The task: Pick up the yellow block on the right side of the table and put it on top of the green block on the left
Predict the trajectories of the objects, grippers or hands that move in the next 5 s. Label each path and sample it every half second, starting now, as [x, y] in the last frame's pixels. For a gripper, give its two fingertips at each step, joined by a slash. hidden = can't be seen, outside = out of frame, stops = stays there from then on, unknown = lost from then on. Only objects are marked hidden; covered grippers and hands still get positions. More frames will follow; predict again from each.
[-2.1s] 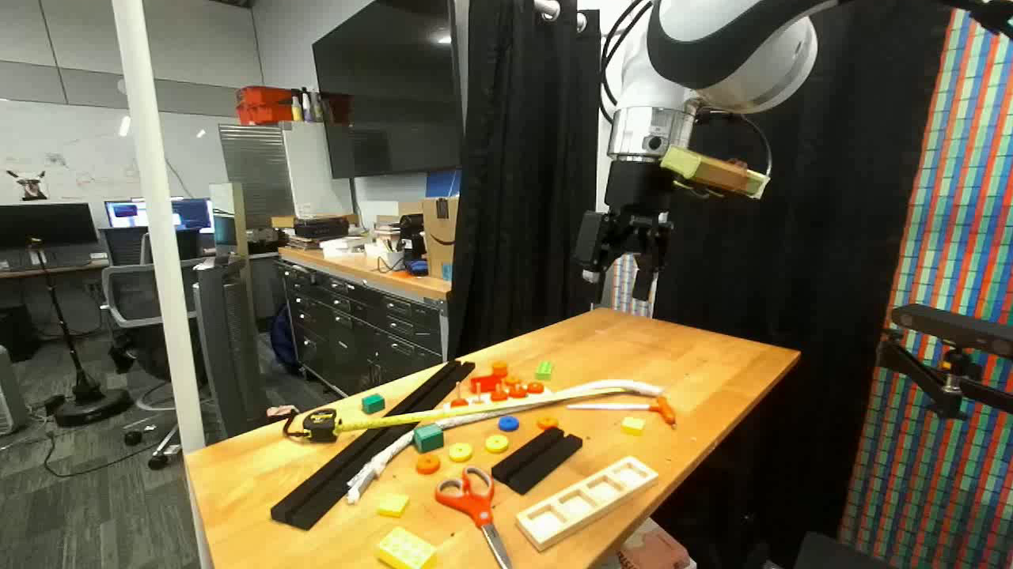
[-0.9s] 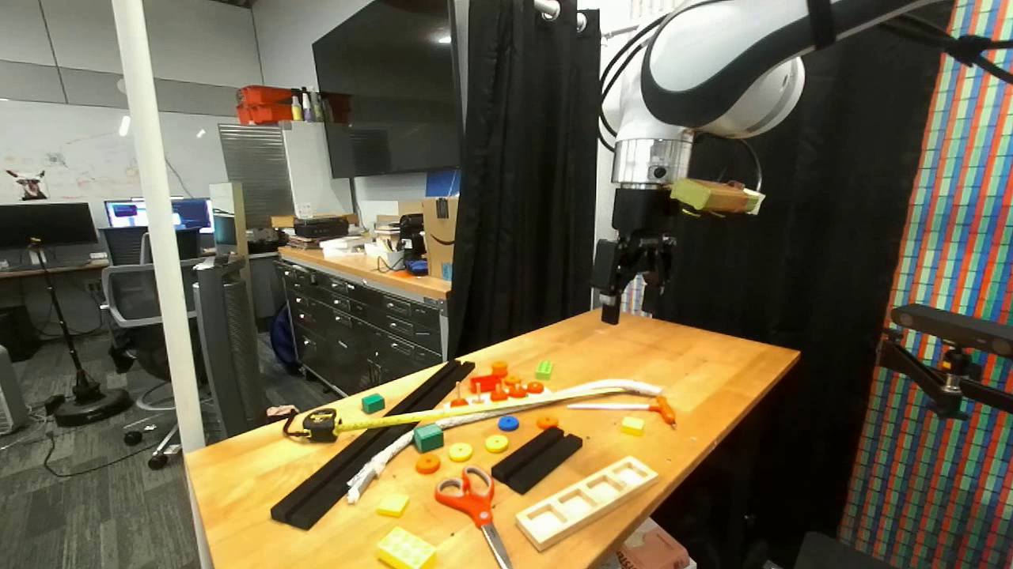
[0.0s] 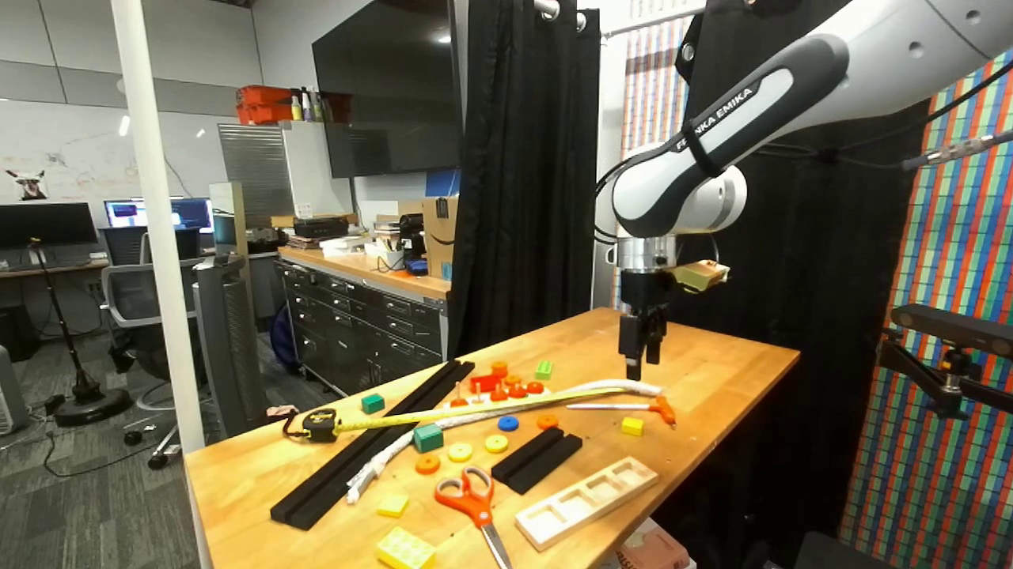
small yellow block: [632, 425] [632, 425] [632, 425] [632, 425] [632, 425] [632, 425] [631, 425] [619, 420] [586, 407] [548, 396] [513, 402]
gripper: [654, 364]/[636, 379] [649, 379]/[635, 394] [653, 385]/[639, 400] [649, 399]/[636, 417] [646, 412]/[634, 433] [642, 420]/[632, 439] [638, 426]/[634, 434] [626, 422]/[622, 430] [597, 406]/[593, 416] [553, 391]/[546, 400] [518, 398]/[508, 407]

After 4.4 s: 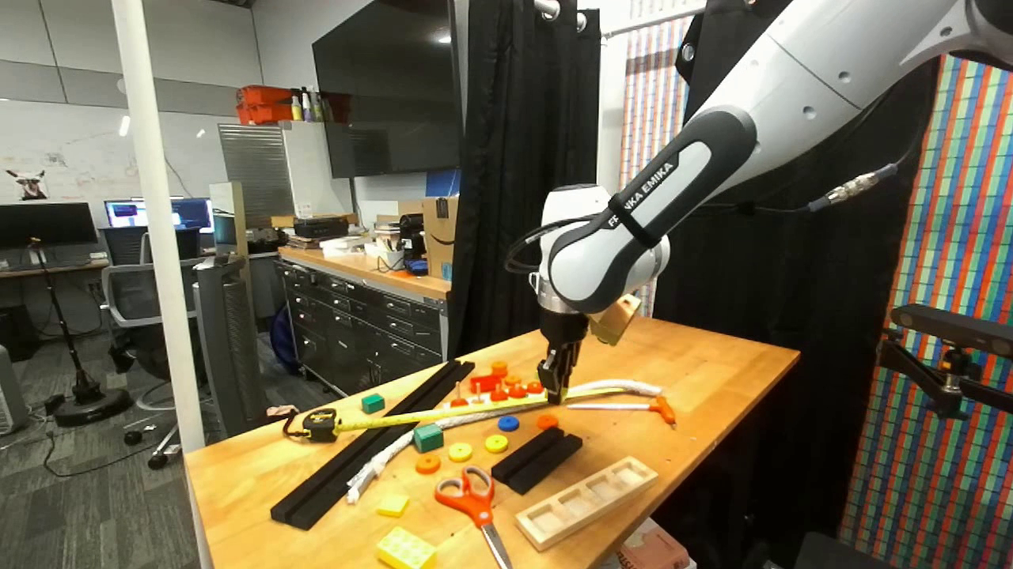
small yellow block: [556, 395] [520, 401] [485, 407] [458, 416] [437, 425] [427, 427] stops
gripper: [562, 393]/[555, 402] [525, 395]/[515, 404] [492, 408]/[480, 415] [463, 414]/[450, 422] [446, 426]/[432, 433] [433, 426]/[419, 434] [432, 426]/[417, 433] [434, 424]/[420, 432] [438, 423]/[424, 431] [452, 421]/[418, 438] [455, 413]/[413, 433]

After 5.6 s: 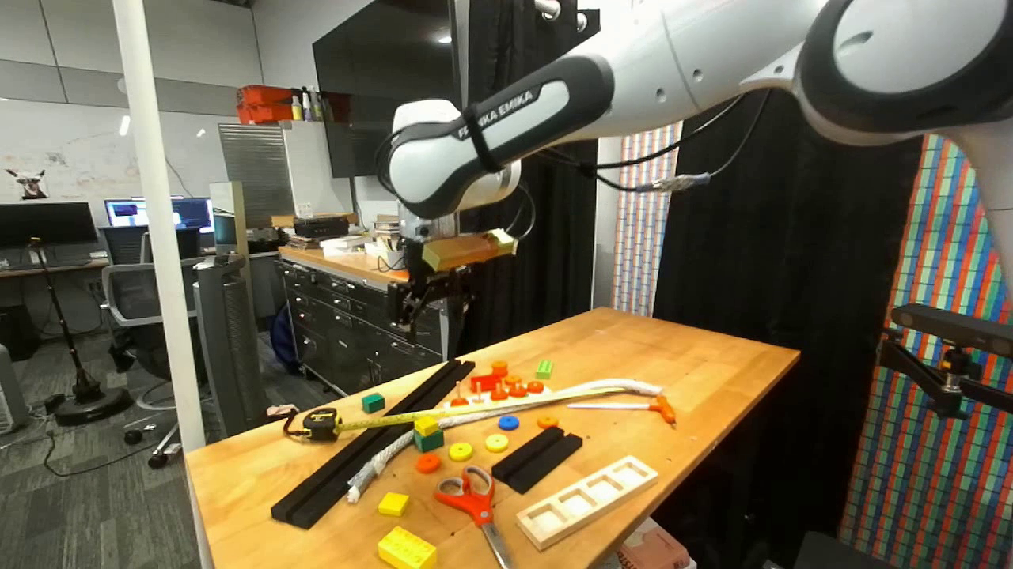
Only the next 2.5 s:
gripper: [459, 324]/[416, 341] [526, 238]/[483, 250] [640, 216]/[595, 226] [697, 252]/[656, 256] [727, 279]/[691, 282] [729, 281]/[692, 284]

